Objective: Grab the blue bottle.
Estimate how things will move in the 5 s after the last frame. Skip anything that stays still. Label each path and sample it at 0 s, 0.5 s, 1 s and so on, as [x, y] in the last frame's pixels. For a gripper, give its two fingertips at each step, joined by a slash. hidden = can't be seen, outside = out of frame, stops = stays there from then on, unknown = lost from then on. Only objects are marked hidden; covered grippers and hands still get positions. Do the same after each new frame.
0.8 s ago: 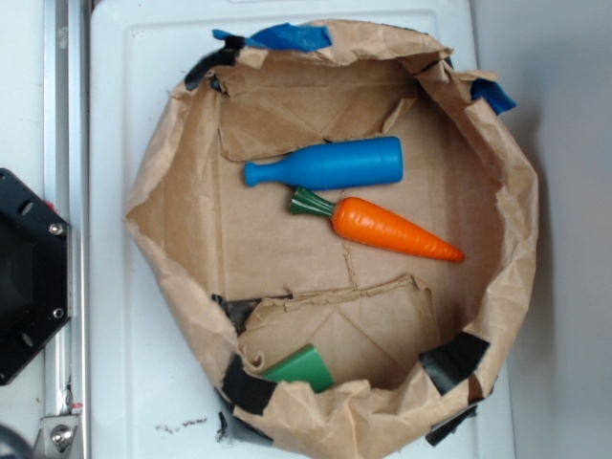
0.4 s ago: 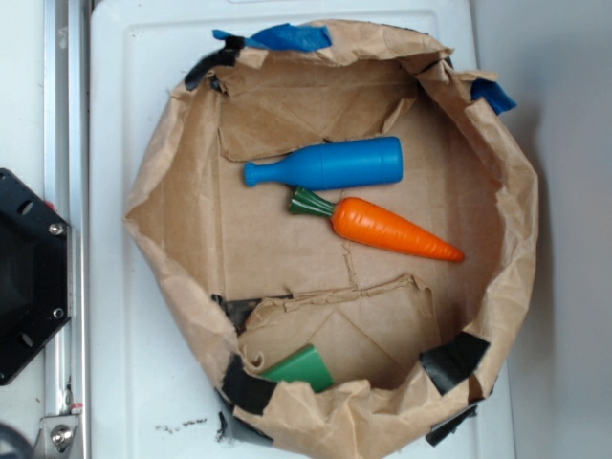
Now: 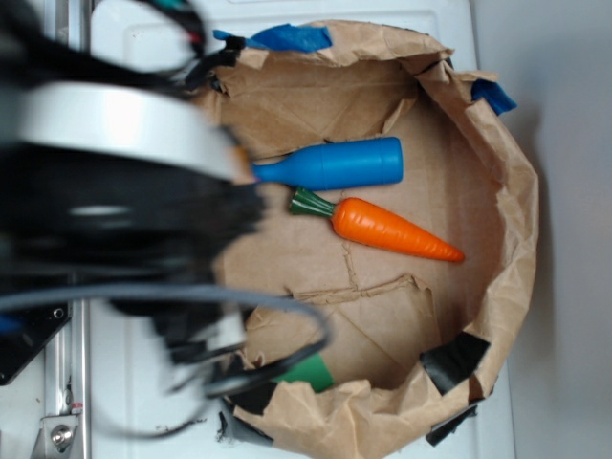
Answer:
blue plastic bottle: [326, 164] [326, 164] [326, 164] [327, 166] [328, 166] [327, 165] [331, 171] [334, 178] [325, 178] [315, 181] [304, 186]
orange toy carrot: [376, 227] [376, 227] [376, 227] [374, 228] [373, 228] [372, 227] [367, 243] [361, 261] [354, 268] [347, 258] [342, 236]
robot's right gripper: [181, 177]/[213, 299] [328, 156]/[363, 256] [350, 153]/[390, 235] [345, 129]/[388, 202] [337, 125]/[381, 198] [336, 104]/[385, 177] [338, 109]/[382, 179] [339, 119]/[378, 189] [341, 133]/[371, 189] [333, 139]/[360, 200] [333, 141]/[352, 213]

